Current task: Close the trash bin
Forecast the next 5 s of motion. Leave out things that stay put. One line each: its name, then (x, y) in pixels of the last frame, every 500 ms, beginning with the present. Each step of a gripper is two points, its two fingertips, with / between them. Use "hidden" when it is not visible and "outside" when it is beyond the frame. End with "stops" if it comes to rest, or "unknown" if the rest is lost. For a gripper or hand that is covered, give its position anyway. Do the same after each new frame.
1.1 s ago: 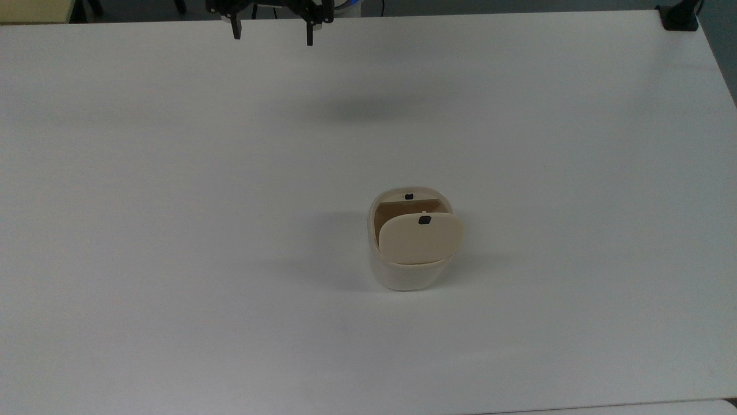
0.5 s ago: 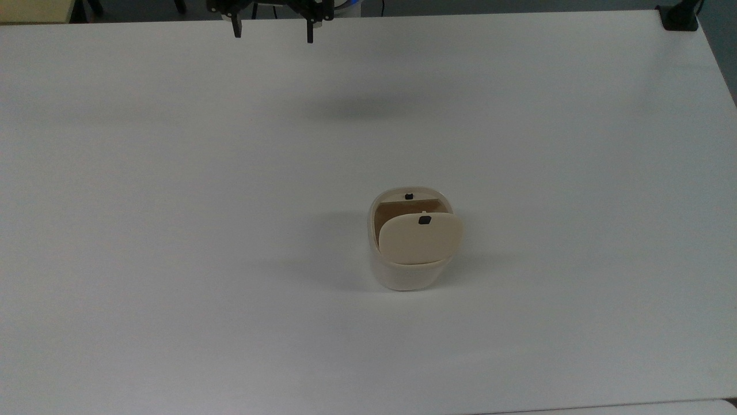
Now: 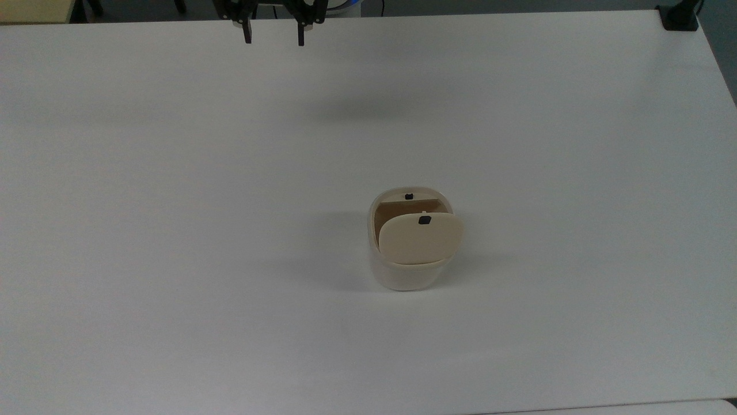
gripper: (252, 41)/(301, 44) (277, 46)/(278, 46) (292, 79)/(292, 79) (359, 151)/(359, 151) (433, 203)/(433, 203) (435, 233)/(435, 232) (418, 216)/(419, 216) (404, 200)/(404, 200) (407, 204)/(407, 204) (401, 200)/(401, 199) (338, 109)/(339, 109)

